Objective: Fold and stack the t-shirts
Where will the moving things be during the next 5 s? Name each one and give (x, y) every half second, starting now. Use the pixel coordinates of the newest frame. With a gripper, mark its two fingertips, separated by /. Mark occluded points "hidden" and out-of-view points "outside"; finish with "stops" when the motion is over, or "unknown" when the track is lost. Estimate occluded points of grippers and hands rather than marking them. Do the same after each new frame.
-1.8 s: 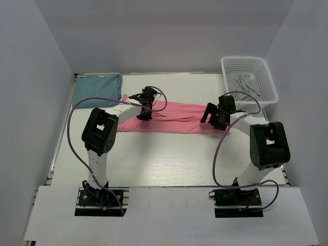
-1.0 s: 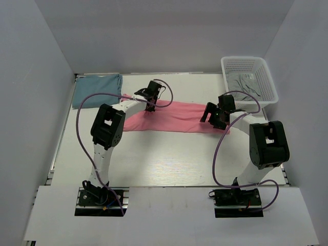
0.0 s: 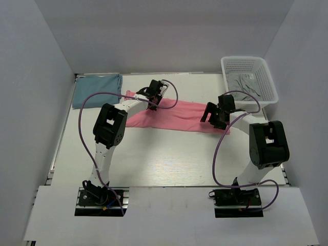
pink t-shirt: (173, 114) (173, 114) (173, 112) (173, 112) (172, 112) (172, 112) (172, 112) (172, 112) (172, 112) (176, 112) (181, 115)
robot's left gripper: (151, 106)/(151, 106) (152, 104)/(152, 104) (155, 99)/(156, 100) (151, 92)/(163, 101) (133, 95)/(149, 93) (141, 103)/(154, 101) (146, 99)/(158, 97) (151, 90)/(163, 89) (140, 74)/(155, 73) (136, 115)/(150, 110) (163, 86)/(173, 83)
robot's right gripper: (201, 121)/(214, 126) (201, 121)/(214, 126) (202, 121)/(215, 126) (203, 122)/(216, 127) (206, 119)/(220, 124) (206, 126)/(220, 131) (207, 128)/(221, 134) (209, 125)/(224, 130) (208, 118)/(222, 123) (206, 122)/(220, 127) (181, 155)/(194, 155)

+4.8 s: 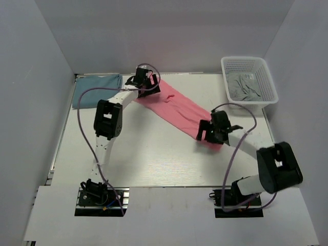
pink t-shirt: (180, 112) (181, 119) (180, 123) (179, 121) (178, 121) (178, 121) (178, 121) (178, 121) (176, 123) (176, 115) (176, 109)
robot's left gripper: (147, 95)/(160, 92) (173, 86)/(183, 84) (168, 85)/(178, 81) (153, 83)/(167, 81) (146, 147)/(160, 145) (156, 169)/(170, 173) (161, 165)/(167, 167) (166, 166)/(166, 166) (162, 169)/(162, 169) (168, 149)/(168, 149) (165, 123)/(165, 123)
robot's right gripper: (197, 138)/(211, 141) (162, 168)/(173, 166) (151, 164)/(162, 159) (166, 155)/(179, 150) (185, 155)/(200, 156) (193, 163)/(208, 165) (193, 167)/(206, 168) (196, 167)/(196, 167) (192, 172)/(192, 172) (189, 152)/(189, 152) (189, 128)/(189, 128)

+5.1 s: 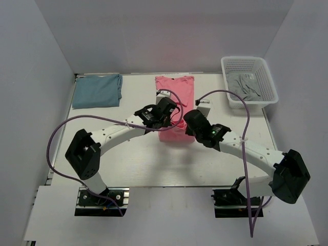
pink t-shirt: (176, 109) (176, 107) (176, 105) (176, 105) (176, 105) (176, 105) (176, 105) (177, 105) (177, 110) (176, 123) (174, 136)
robot's left gripper: (166, 120)/(166, 120) (164, 109)/(164, 109) (162, 107)/(162, 107) (154, 101)/(168, 100) (148, 109)/(163, 109) (154, 130)/(168, 130) (158, 131)/(164, 131) (159, 132)/(164, 132) (162, 136)/(163, 136) (158, 152)/(158, 152) (161, 161)/(161, 161)
robot's right gripper: (189, 126)/(189, 126) (189, 112)/(189, 112) (188, 108)/(188, 108) (182, 102)/(192, 103) (187, 110)/(201, 112) (189, 127)/(203, 130) (193, 129)/(195, 130) (193, 130)/(194, 131) (192, 133)/(194, 133) (190, 148)/(190, 148) (189, 162)/(189, 162)

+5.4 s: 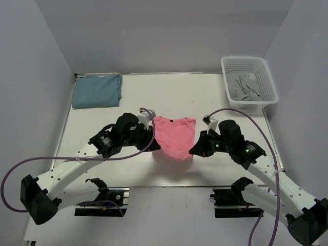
pink t-shirt: (174, 137) (175, 135) (175, 132) (174, 130) (174, 128) (174, 128) (174, 128) (174, 127) (154, 116) (135, 97) (118, 83)
robot's left gripper: (160, 147)/(160, 147) (156, 129)/(156, 129) (156, 115)/(156, 115) (156, 114)/(156, 114) (146, 113)/(161, 111) (148, 124)/(163, 123) (156, 128)/(167, 127) (162, 129)/(162, 129) (144, 106)/(144, 106) (129, 88)/(129, 88) (112, 72)/(112, 72)
robot's right gripper: (190, 151)/(190, 151) (195, 130)/(195, 130) (193, 116)/(193, 116) (192, 114)/(192, 114) (182, 107)/(195, 109) (186, 112)/(199, 115) (189, 121)/(203, 123) (194, 123)/(208, 126) (200, 121)/(215, 124) (203, 121)/(218, 125) (203, 125)/(217, 128)

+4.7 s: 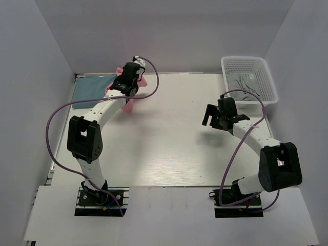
pink t-shirt: (127, 88) (111, 80) (107, 84) (101, 88) stops
robot's left gripper: (121, 81)/(121, 81) (107, 68)/(107, 68) (98, 79)/(98, 79) (80, 88)/(89, 87) (73, 96)/(86, 89) (75, 104)/(86, 93) (98, 96)/(107, 90) (100, 90)/(105, 87) (103, 89)/(103, 89) (101, 78)/(101, 78) (96, 85)/(107, 79)
robot's right gripper: (203, 122)/(218, 126) (203, 123)/(217, 126) (202, 121)/(217, 124) (201, 120)/(216, 124) (200, 120)/(215, 124) (197, 121)/(211, 124) stops

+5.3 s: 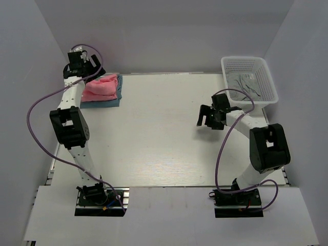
robot's left gripper: (92, 79)/(105, 72) (93, 93)/(105, 86) (99, 92)/(104, 89) (99, 81)/(99, 81) (100, 76)/(100, 76) (96, 75)/(103, 68) (92, 70)/(103, 62) (108, 68)/(119, 63) (111, 76)/(121, 71) (103, 58)/(115, 53) (117, 119)/(131, 114)
robot's right gripper: (198, 125)/(211, 128) (197, 124)/(211, 127) (198, 124)/(211, 127) (197, 126)/(211, 129) (199, 126)/(213, 129) (200, 126)/(215, 129) (201, 126)/(215, 129) (200, 126)/(215, 130) (200, 129)/(214, 132) (200, 127)/(214, 130) (201, 132)/(215, 134)

